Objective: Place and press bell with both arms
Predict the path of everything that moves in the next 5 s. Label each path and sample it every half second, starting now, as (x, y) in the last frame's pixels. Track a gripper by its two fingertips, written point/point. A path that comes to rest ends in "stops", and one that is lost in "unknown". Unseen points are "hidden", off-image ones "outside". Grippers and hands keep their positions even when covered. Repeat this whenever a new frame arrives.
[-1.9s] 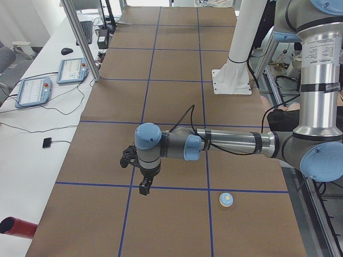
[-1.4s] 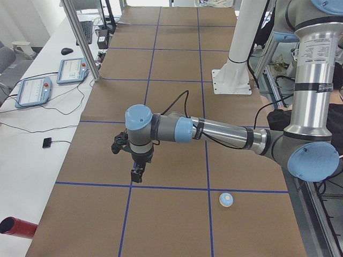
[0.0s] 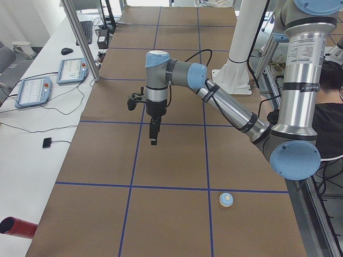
robot's left gripper: (154, 145)/(157, 133) (166, 135)/(165, 126) (174, 134)/(169, 127) (188, 139)/(176, 135) (204, 147)/(189, 145) (219, 152)/(202, 152) (228, 157)/(210, 157) (231, 170)/(214, 169) (234, 180)/(216, 178) (235, 186)/(217, 185) (235, 193)/(217, 191)

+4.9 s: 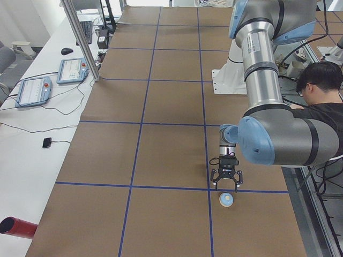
small blue bell: (226, 200) (226, 200) (226, 200) (227, 200) (228, 200) (230, 200) (232, 198) (230, 186) (227, 171) (197, 139) (162, 105)
robot's left gripper: (235, 192)/(217, 191) (236, 194)/(218, 192) (237, 194)/(219, 192) (237, 200)/(219, 197) (238, 202)/(220, 200) (237, 203)/(224, 201) (238, 202)/(225, 200) (240, 190)/(226, 188) (234, 173)/(221, 172) (198, 152)/(188, 148) (165, 113)/(160, 107)

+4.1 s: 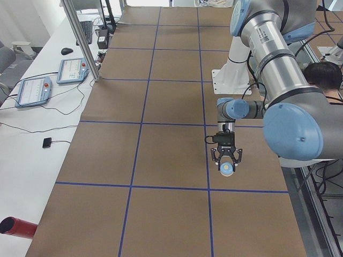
small blue bell: (227, 169) (192, 134) (159, 101) (148, 83) (146, 77) (146, 76) (147, 74) (148, 76) (150, 77) (152, 78) (153, 79)
robot's left gripper: (231, 170)/(218, 169) (193, 148)/(184, 144) (162, 108)/(158, 101) (148, 85)/(148, 78) (140, 79)/(143, 72) (141, 79)/(144, 73) (146, 78)/(149, 72) (148, 80)/(151, 74) (149, 81)/(153, 76) (150, 81)/(153, 75) (151, 81)/(155, 74)
robot's right gripper: (172, 2)/outside (172, 2)/outside (172, 2)/outside (172, 2)/outside (172, 2)/outside (172, 2)/outside (171, 1)/outside (170, 2)/outside (165, 4)/(164, 1) (163, 7)/(161, 3) (161, 6)/(160, 3)

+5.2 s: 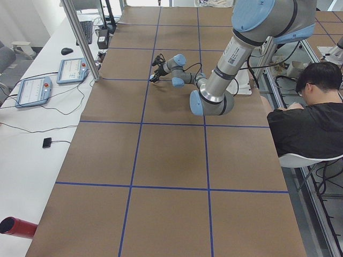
robot's left gripper: (151, 80)/(155, 72) (142, 78)/(147, 69) (127, 84)/(132, 74) (119, 103)/(125, 92) (122, 119)/(129, 108) (130, 129)/(137, 117) (136, 133)/(144, 122) (137, 135)/(146, 123) (138, 135)/(146, 123) (138, 135)/(146, 123) (141, 136)/(149, 125)
robot's right gripper: (160, 6)/(159, 3) (154, 15)/(155, 12) (152, 29)/(154, 25) (150, 47)/(152, 43) (150, 60)/(150, 60) (151, 69)/(151, 69) (152, 73)/(152, 73) (153, 75)/(153, 75) (154, 76)/(154, 76) (153, 75)/(153, 75) (153, 65)/(153, 65)

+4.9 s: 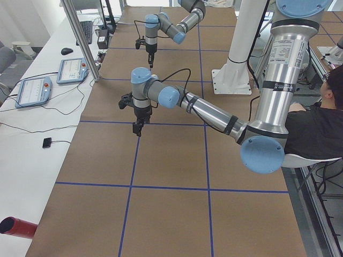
robot's left gripper: (139, 135)/(147, 124) (143, 145)/(152, 133) (142, 166)/(152, 151) (146, 178)/(155, 161) (150, 183)/(158, 166) (159, 193)/(166, 174) (165, 198)/(170, 178) stops
robot's right gripper: (152, 69)/(152, 69) (155, 52)/(155, 48) (158, 33)/(157, 28) (165, 15)/(163, 11) (174, 9)/(173, 5) (176, 6)/(175, 2) (177, 5)/(176, 2) (176, 6)/(176, 2) (176, 2)/outside stops

